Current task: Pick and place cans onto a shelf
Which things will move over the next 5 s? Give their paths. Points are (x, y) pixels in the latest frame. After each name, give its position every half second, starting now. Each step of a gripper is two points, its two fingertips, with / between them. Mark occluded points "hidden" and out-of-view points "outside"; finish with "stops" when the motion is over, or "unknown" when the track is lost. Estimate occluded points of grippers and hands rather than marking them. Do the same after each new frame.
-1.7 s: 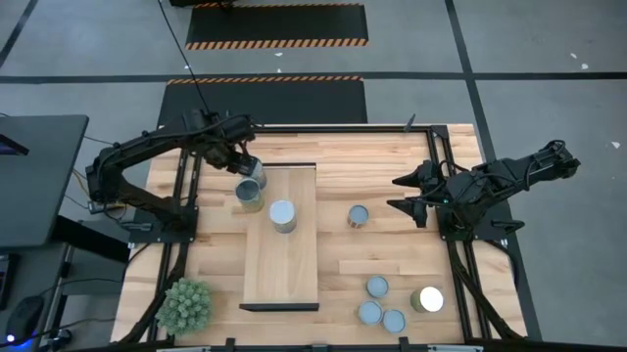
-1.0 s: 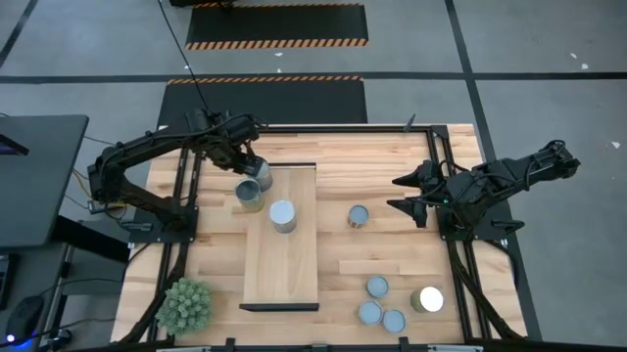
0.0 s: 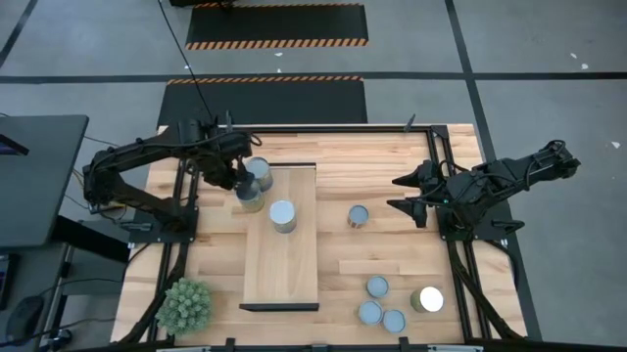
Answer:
robot's left gripper: (228, 186)/(232, 188) (228, 196)/(233, 197) (235, 197)/(240, 197) (238, 197)/(242, 198) (262, 228)/(263, 228) (296, 213)/(297, 214) (310, 215)/(310, 215) (317, 211)/(318, 212) (304, 214)/(304, 215) (295, 216)/(296, 217) (296, 212)/(296, 212)

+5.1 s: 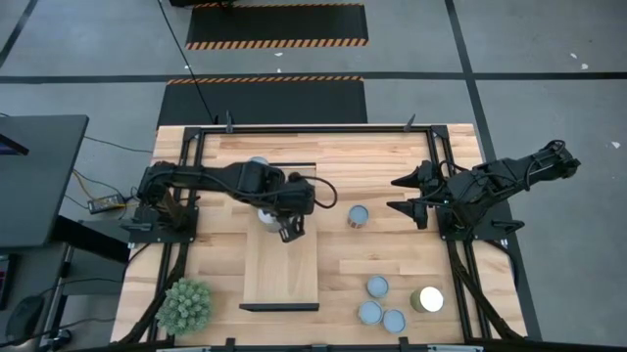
robot's left gripper: (293, 209)/(293, 210) (284, 213)/(284, 214) (280, 214)/(281, 215) (279, 215)/(279, 216) (300, 209)/(300, 210) (283, 221)/(283, 222) (275, 225)/(275, 226) (264, 216)/(264, 218) (250, 199)/(250, 200) (242, 195)/(242, 197) (242, 195)/(242, 196)
robot's right gripper: (386, 203)/(391, 183) (386, 203)/(391, 183) (386, 203)/(391, 183) (386, 203)/(391, 183) (384, 235)/(384, 213) (374, 252)/(377, 228) (377, 270)/(382, 245) (408, 288)/(409, 259) (425, 315)/(421, 283) (431, 318)/(426, 287) (432, 319)/(426, 288)

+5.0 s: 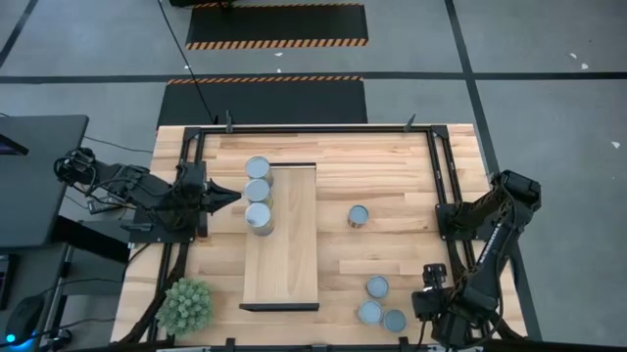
green can with shiny lid: hidden hidden (429, 297) (427, 294) (426, 291) (417, 285) (380, 267) (344, 250) (315, 246) (303, 247) (300, 246)
robot's left gripper: (242, 195)/(242, 196) (242, 195)/(242, 196) (242, 195)/(242, 196) (241, 195)/(242, 196) (241, 195)/(242, 196) (240, 194)/(240, 195) (237, 184)/(237, 185) stops
robot's right gripper: (432, 319)/(426, 288) (434, 312)/(431, 281) (447, 314)/(444, 283) (438, 312)/(436, 283) (432, 309)/(427, 283) (428, 290)/(422, 268) (397, 260)/(394, 236) (353, 255)/(350, 230) (315, 260)/(313, 235) (307, 261)/(306, 237) (306, 259)/(304, 235)

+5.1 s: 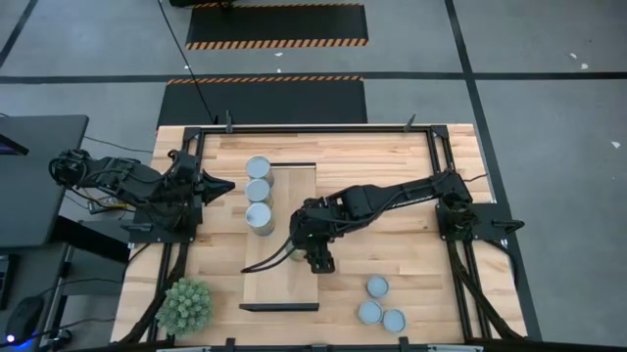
green can with shiny lid: (299, 245) (296, 245) (294, 246) (288, 246) (282, 246) (275, 247) (268, 247) (267, 247) (263, 246) stops
robot's left gripper: (235, 185)/(236, 186) (235, 185)/(236, 186) (236, 191)/(236, 192) (236, 196)/(236, 197) stops
robot's right gripper: (305, 258)/(303, 234) (299, 261)/(297, 234) (308, 261)/(303, 232) (310, 246)/(306, 219) (293, 241)/(290, 218) (287, 241)/(288, 222) (296, 252)/(296, 234) (283, 269)/(283, 250) (274, 259)/(275, 241) (272, 261)/(273, 243) (291, 239)/(292, 221)

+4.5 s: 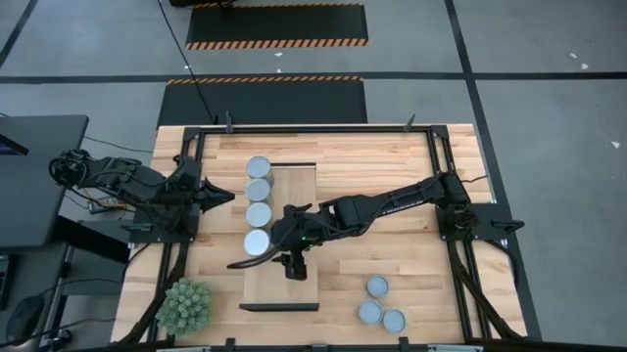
robot's left gripper: (235, 196)/(235, 197) (235, 196)/(235, 197) (235, 192)/(235, 194) (234, 179)/(235, 184) (231, 166)/(235, 174) (232, 171)/(237, 180) (233, 175)/(238, 187) (232, 176)/(238, 190) stops
robot's right gripper: (272, 261)/(273, 243) (291, 239)/(292, 221) (317, 216)/(319, 198) (343, 217)/(346, 200) (354, 250)/(348, 227) (348, 286)/(347, 259) (352, 310)/(350, 282) (366, 326)/(363, 297) (371, 327)/(367, 299) (370, 322)/(366, 299) (368, 304)/(369, 283)

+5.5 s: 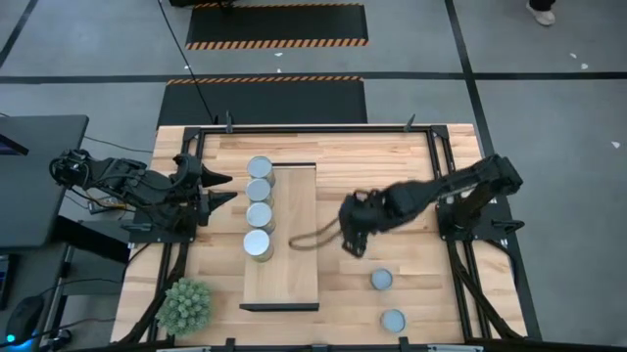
robot's right gripper: (348, 238)/(358, 220) (329, 187)/(338, 171) (310, 182)/(319, 166) (305, 182)/(314, 166) (305, 182)/(314, 165) (302, 180)/(311, 162) (301, 180)/(311, 160) (298, 179)/(306, 158) (287, 178)/(294, 158) (301, 166)/(306, 142) (327, 171)/(334, 149)

